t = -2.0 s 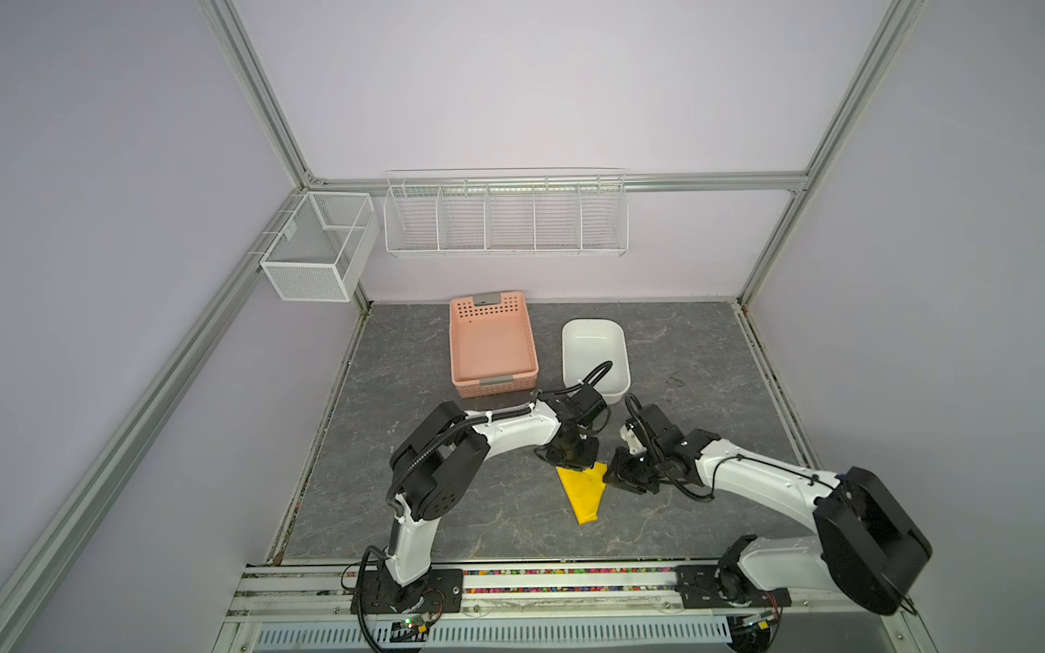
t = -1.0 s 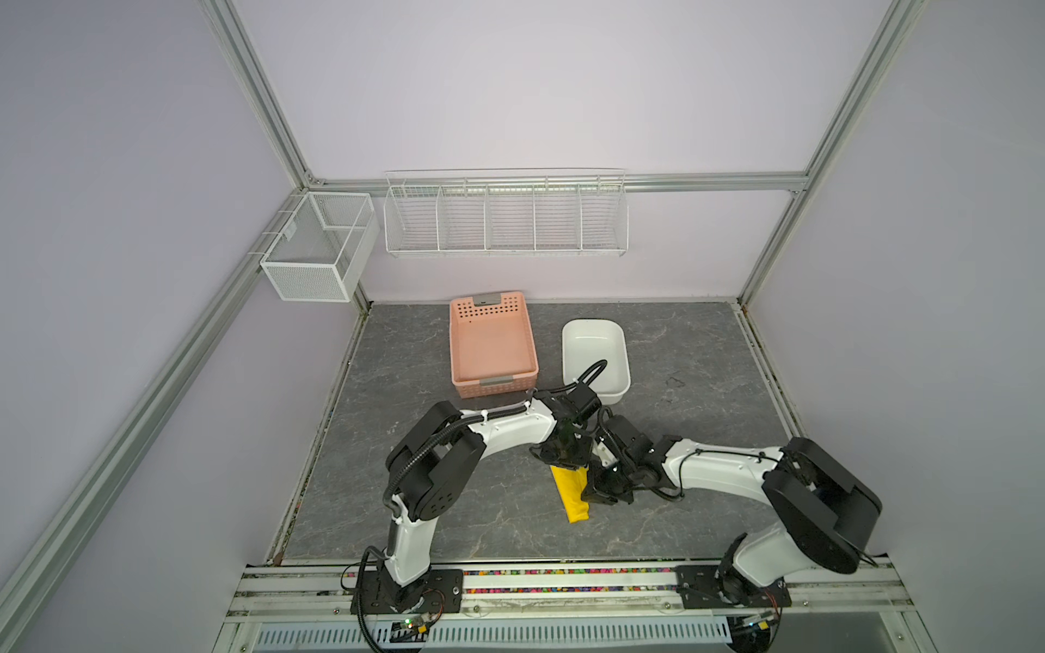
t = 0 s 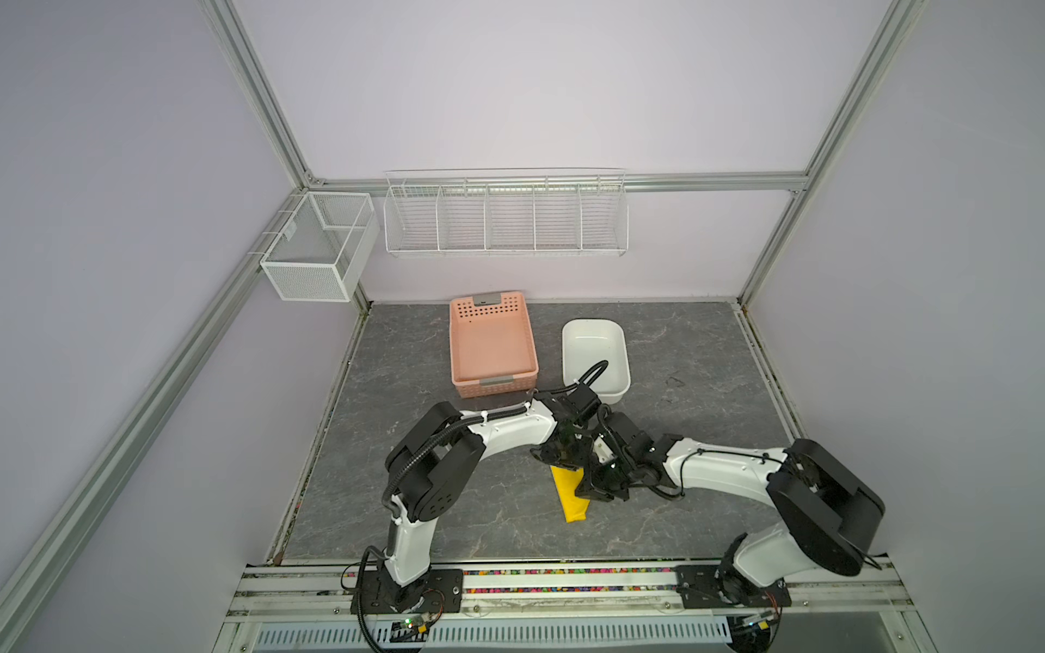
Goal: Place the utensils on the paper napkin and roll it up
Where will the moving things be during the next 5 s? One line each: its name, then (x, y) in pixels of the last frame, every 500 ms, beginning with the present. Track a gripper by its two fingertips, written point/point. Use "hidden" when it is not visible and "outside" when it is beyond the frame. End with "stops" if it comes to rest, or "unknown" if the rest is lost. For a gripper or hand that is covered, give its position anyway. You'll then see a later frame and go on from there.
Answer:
robot's left gripper: (577, 467)/(578, 468) (577, 466)/(579, 466) (581, 471)/(582, 471) (585, 476)/(587, 476) (585, 475)/(586, 476) (584, 475)/(585, 475) (583, 469)/(584, 470) (565, 445)/(571, 446) (541, 474)/(553, 471) (546, 485)/(558, 481) (554, 488)/(563, 484)

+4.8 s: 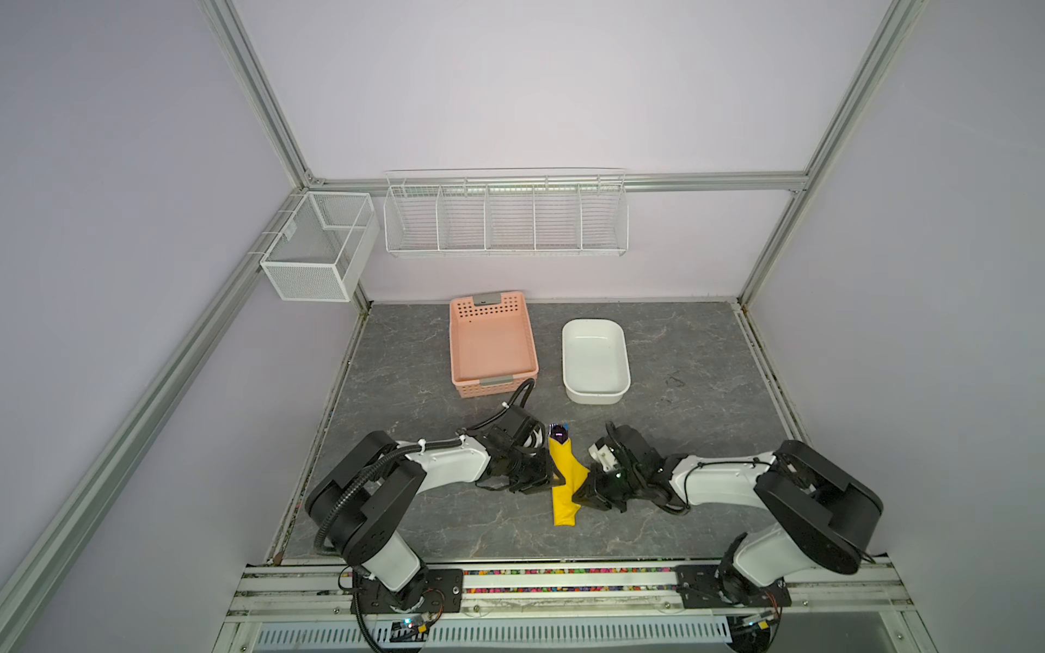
yellow paper napkin: (567, 480) (567, 480) (568, 481) (567, 482) (568, 480) (570, 469) (572, 454) (575, 426) (587, 382) (596, 368) (601, 359)
purple metallic spoon: (562, 470) (562, 470) (564, 471) (564, 472) (563, 470) (564, 459) (566, 444) (567, 414) (580, 374) (589, 361) (595, 350)
dark metallic fork: hidden hidden hidden hidden hidden hidden hidden (565, 413) (576, 372) (584, 357) (589, 347)
blue metallic knife: hidden hidden hidden hidden hidden hidden hidden hidden (581, 369) (590, 354) (597, 343)
robot's left gripper: (553, 488)/(563, 483) (555, 489)/(564, 485) (557, 492)/(567, 488) (559, 493)/(568, 489) (560, 492)/(563, 491) (561, 484)/(562, 484) (564, 466)/(566, 466) (565, 436)/(566, 436) (584, 385)/(585, 385) (595, 382)/(595, 383) (592, 375)/(593, 376)
robot's right gripper: (572, 500)/(574, 501) (572, 500)/(573, 501) (571, 500)/(573, 501) (570, 500)/(571, 501) (570, 500)/(571, 501) (575, 499)/(577, 499) (598, 483)/(600, 484) (602, 462)/(610, 465) (599, 426)/(613, 415) (589, 415)/(597, 402) (591, 409)/(594, 403)

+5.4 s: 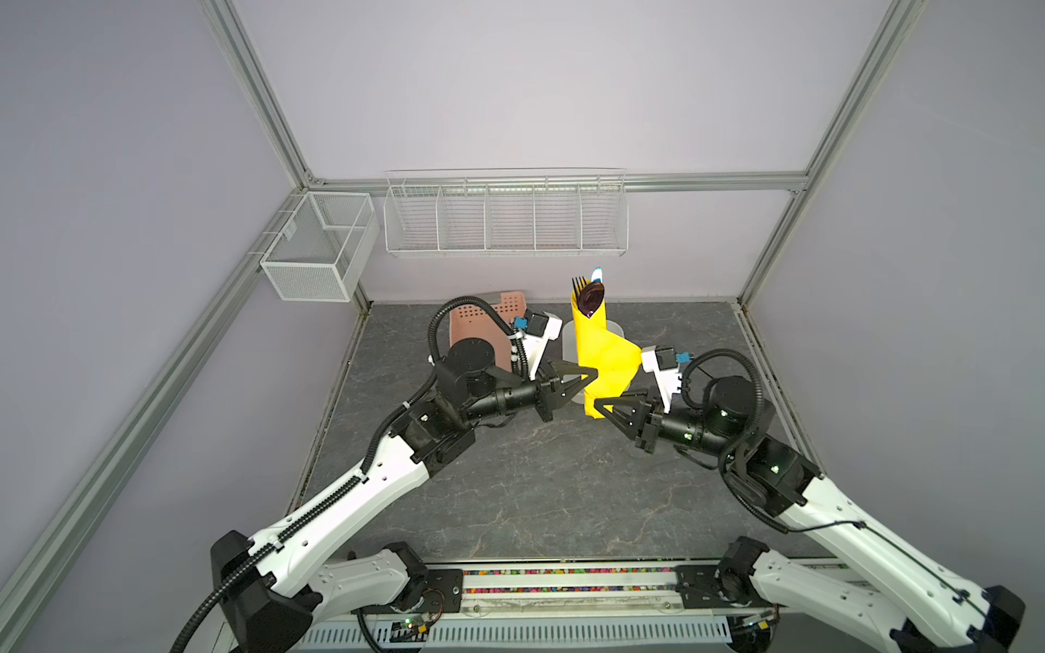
robot's left gripper: (593, 370)/(594, 371) (594, 355)/(603, 363) (604, 351)/(611, 361) (606, 350)/(611, 363) (610, 343)/(615, 353) (615, 343)/(618, 350) (617, 347)/(618, 348) (614, 353)/(615, 355) stops
robot's right gripper: (594, 403)/(595, 401) (596, 405)/(598, 402) (601, 407)/(602, 404) (605, 406)/(606, 403) (603, 408)/(604, 405) (599, 407)/(600, 404) (599, 406)/(600, 403) (621, 385)/(627, 374) (629, 371)/(631, 368) stops

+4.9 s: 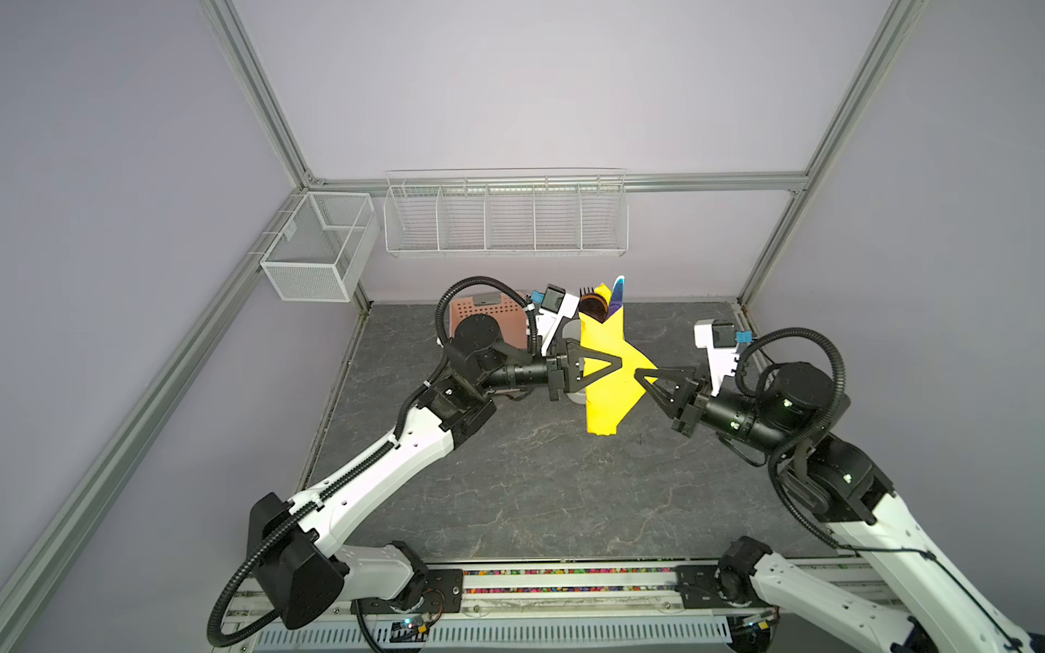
robot's left gripper: (618, 360)/(618, 361) (619, 361)/(619, 363) (619, 361)/(619, 363) (605, 357)/(606, 358) (606, 357)/(607, 358) (609, 358)/(610, 359) (611, 355)/(612, 356) (613, 356)/(614, 357) (614, 357)/(614, 358) (591, 339)/(597, 355) (617, 357)/(621, 379)
robot's right gripper: (636, 371)/(636, 370) (638, 373)/(638, 372) (641, 372)/(641, 372) (646, 373)/(654, 368) (615, 373)/(621, 367) (610, 377)/(616, 370) (600, 384)/(605, 377) (590, 389)/(594, 381) (590, 386)/(590, 384) (600, 384)/(601, 382) (600, 387)/(600, 386)

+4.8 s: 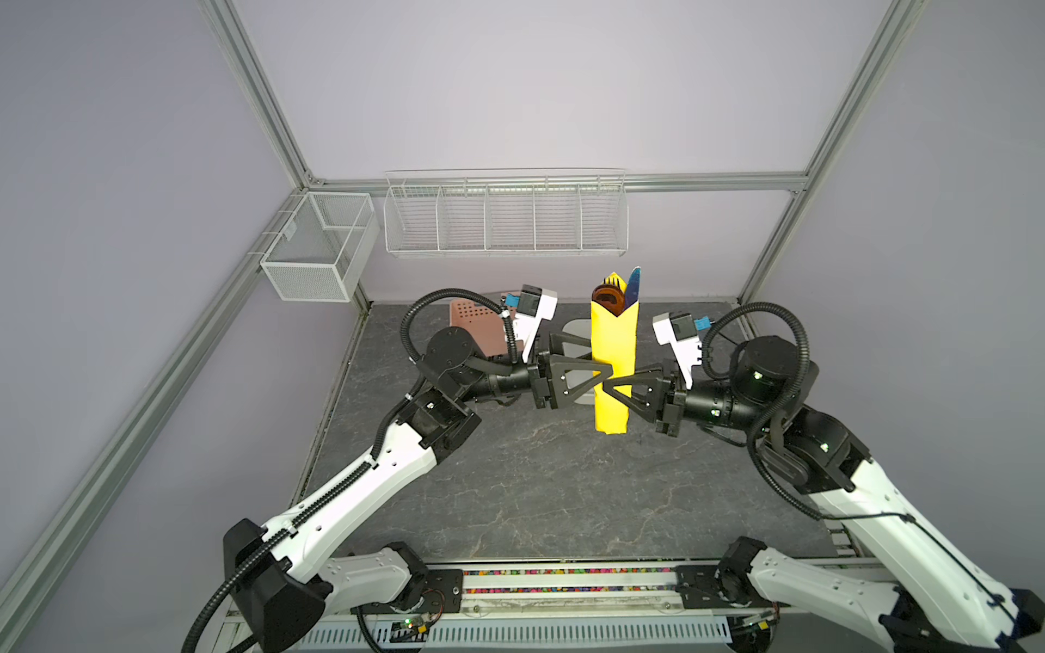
yellow paper napkin: (614, 361) (604, 367) (599, 372) (604, 374) (609, 374) (612, 374) (616, 374) (617, 372) (616, 370) (606, 369) (574, 354)
purple metallic spoon: (609, 356) (601, 364) (598, 371) (602, 372) (607, 372) (611, 372) (612, 372) (614, 370) (613, 369) (604, 368) (572, 351)
dark metallic fork: (611, 351) (603, 359) (598, 366) (603, 367) (609, 367) (611, 367) (614, 367) (616, 366) (615, 364) (605, 363) (572, 348)
blue metallic knife: (622, 349) (614, 356) (609, 362) (614, 364) (620, 364) (622, 364) (625, 364) (627, 362) (626, 361) (616, 359) (582, 345)
robot's left gripper: (605, 349)/(610, 369) (618, 356)/(620, 376) (622, 361)/(623, 374) (623, 369)/(622, 378) (623, 371)/(622, 379) (620, 376)/(619, 384) (618, 377)/(617, 385) (616, 376)/(616, 383) (613, 376)/(613, 377) (602, 372)/(602, 373) (570, 354)/(571, 354)
robot's right gripper: (602, 384)/(603, 383) (594, 393)/(595, 391) (591, 399)/(592, 397) (598, 399)/(599, 397) (602, 399)/(602, 397) (604, 399)/(605, 397) (607, 398)/(607, 396) (608, 397)/(608, 395) (608, 396)/(608, 394) (607, 392)/(610, 383) (627, 380)/(633, 373)

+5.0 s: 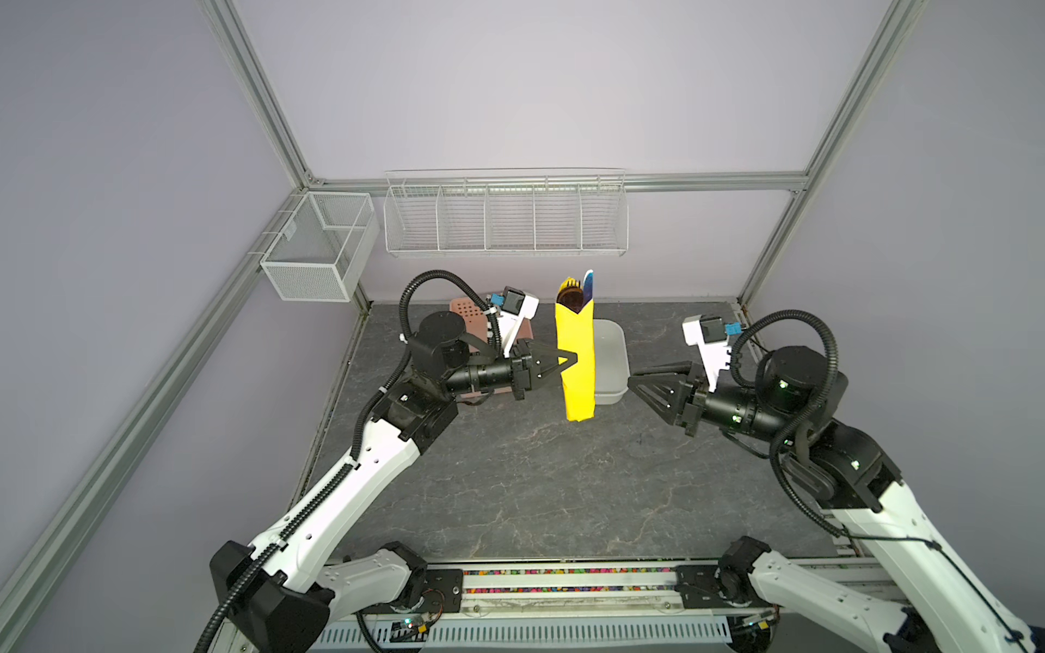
yellow paper napkin: (576, 354) (539, 354) (509, 351) (507, 337) (508, 340) (511, 341) stops
purple metallic spoon: (575, 351) (538, 349) (509, 344) (507, 330) (508, 334) (509, 336) stops
dark metallic fork: (575, 348) (538, 347) (509, 343) (507, 330) (508, 333) hidden hidden hidden hidden hidden hidden
blue metallic knife: (585, 344) (545, 345) (512, 343) (510, 330) (511, 334) (513, 336) stops
robot's left gripper: (573, 356)/(574, 356) (534, 345)/(535, 345) (507, 353)/(508, 353) (507, 334)/(507, 333) (507, 336)/(508, 336) (511, 339)/(511, 338) (512, 346)/(512, 346) (514, 347)/(515, 347) (515, 349)/(515, 349) (509, 350)/(515, 345) (500, 346)/(509, 340)

